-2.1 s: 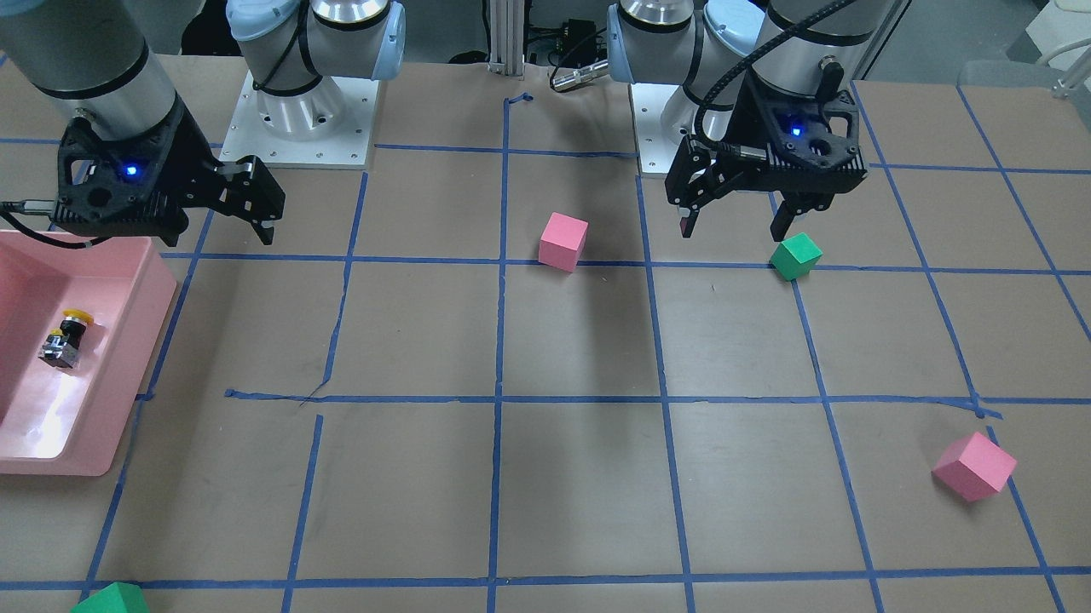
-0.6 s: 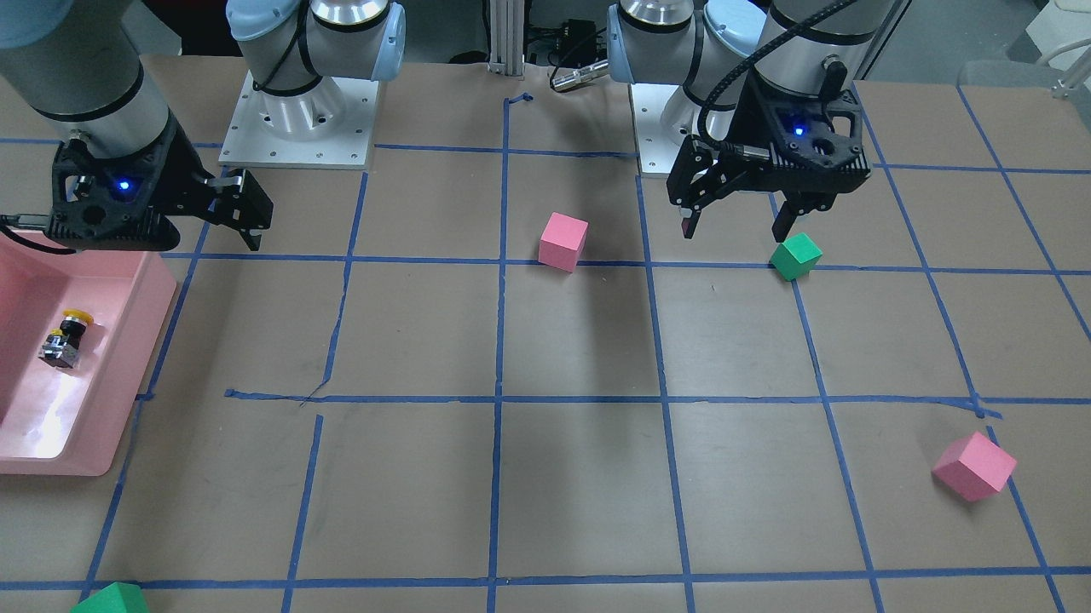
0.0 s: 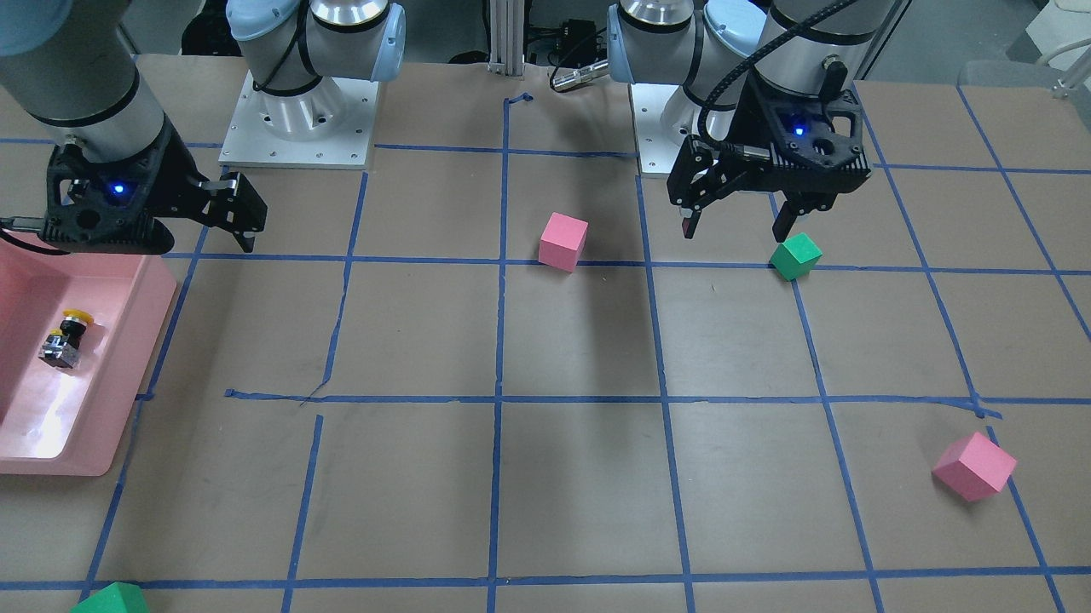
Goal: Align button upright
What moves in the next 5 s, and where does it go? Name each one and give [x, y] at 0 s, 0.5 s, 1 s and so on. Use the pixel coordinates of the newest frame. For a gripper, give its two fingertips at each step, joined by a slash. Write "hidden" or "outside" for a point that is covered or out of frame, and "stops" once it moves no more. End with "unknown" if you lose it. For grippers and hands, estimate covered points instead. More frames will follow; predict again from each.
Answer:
robot's right gripper: [246, 246]/[160, 243] [156, 249]/[72, 243] [65, 288]/outside [54, 315]/outside [72, 332]/[9, 323] [89, 343]/[29, 334] [97, 345]/[38, 337] [106, 343]/[48, 335] [106, 343]/[63, 337] [80, 338]/[59, 335] [36, 329]/[11, 326]

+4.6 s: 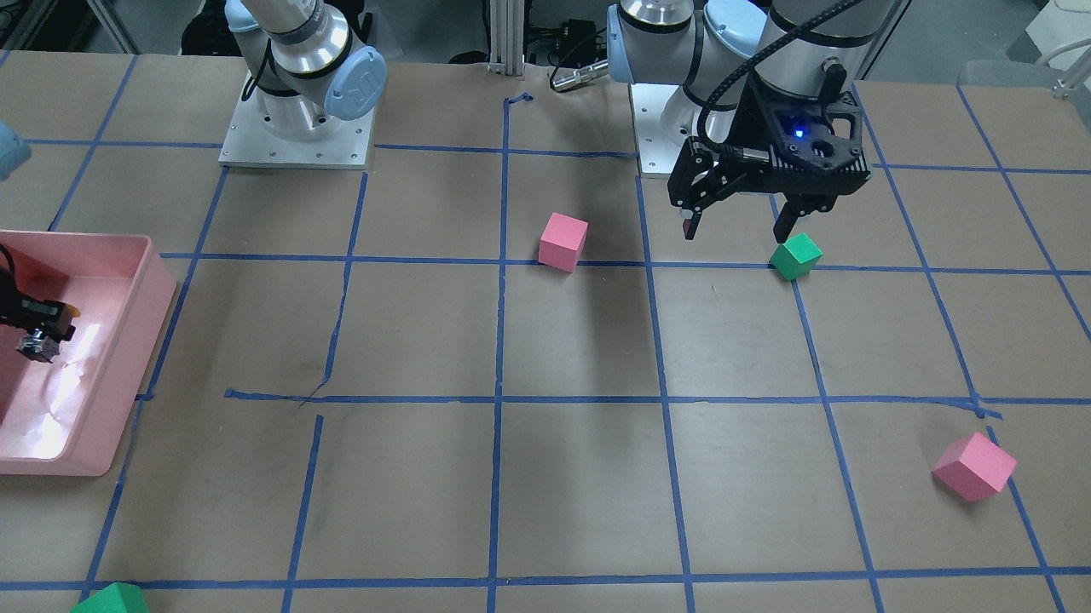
yellow-capped black push button: [46, 334] [63, 339] [78, 344] hidden hidden hidden hidden [516, 453] stops
robot's left gripper: [774, 238]/[692, 235] [774, 238]/[692, 235] [774, 238]/[692, 235] [772, 239]/[690, 235] [772, 239]/[691, 235] [773, 238]/[691, 235] [774, 239]/[692, 236] [773, 239]/[691, 236] [774, 241]/[691, 237] [773, 258]/[691, 256] [730, 310]/[651, 308]
robot's right gripper: [72, 335]/[50, 332] [26, 327]/[0, 324] [116, 339]/[87, 336] [331, 407]/[304, 407] [465, 441]/[440, 443] [513, 449]/[491, 453] [527, 441]/[504, 445] [539, 428]/[493, 436] [513, 398]/[443, 406] [377, 335]/[295, 332] [315, 284]/[229, 273]

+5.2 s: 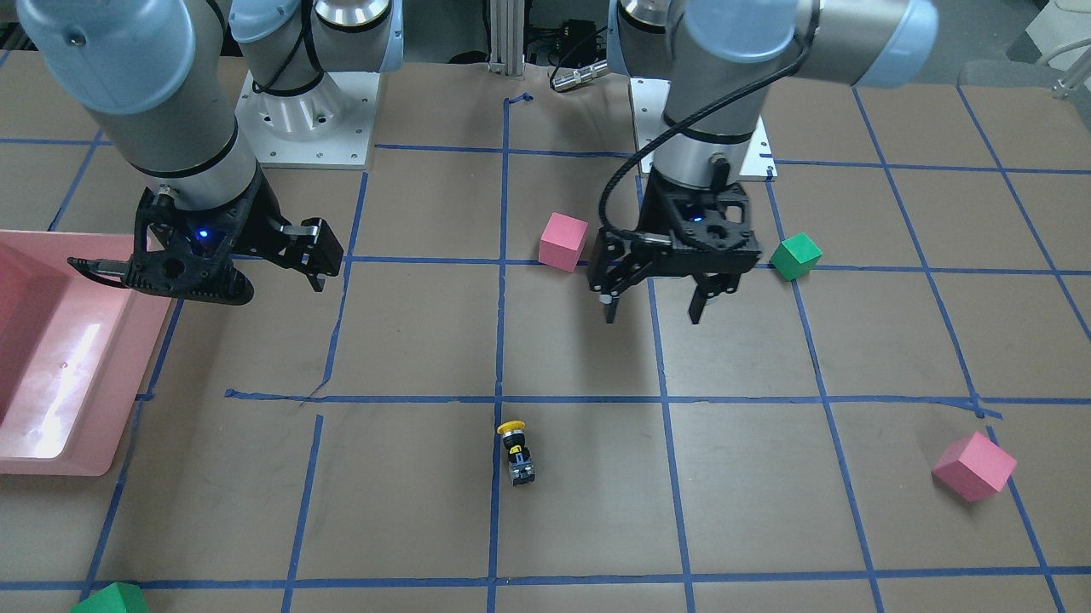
yellow-capped black push button: [516, 453] [516, 453] [516, 453] [516, 453] [516, 453] [516, 453] [516, 447] [513, 432] [511, 417] [507, 403] [501, 390]
robot's left gripper: [689, 319]/[612, 318] [612, 350]/[541, 351] [576, 394]/[510, 397] [553, 416]/[491, 418] [542, 428]/[480, 430] [536, 438]/[478, 439] [522, 442]/[492, 442] [527, 441]/[498, 442] [532, 408]/[504, 414] [484, 365]/[466, 383] [489, 361]/[477, 383]

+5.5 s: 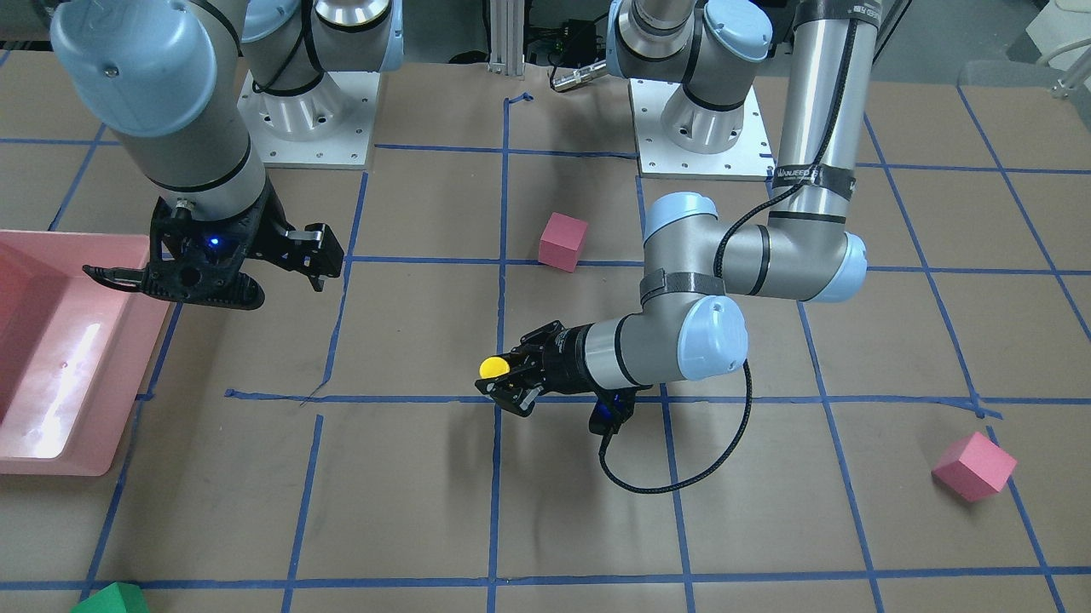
robot's left gripper: [491, 363]/[478, 385] [491, 361]/[479, 382] [496, 361]/[479, 388] [520, 362]/[494, 400] [585, 337]/[540, 372] [671, 265]/[596, 265] [737, 235]/[655, 222] [752, 233]/[670, 220] stops

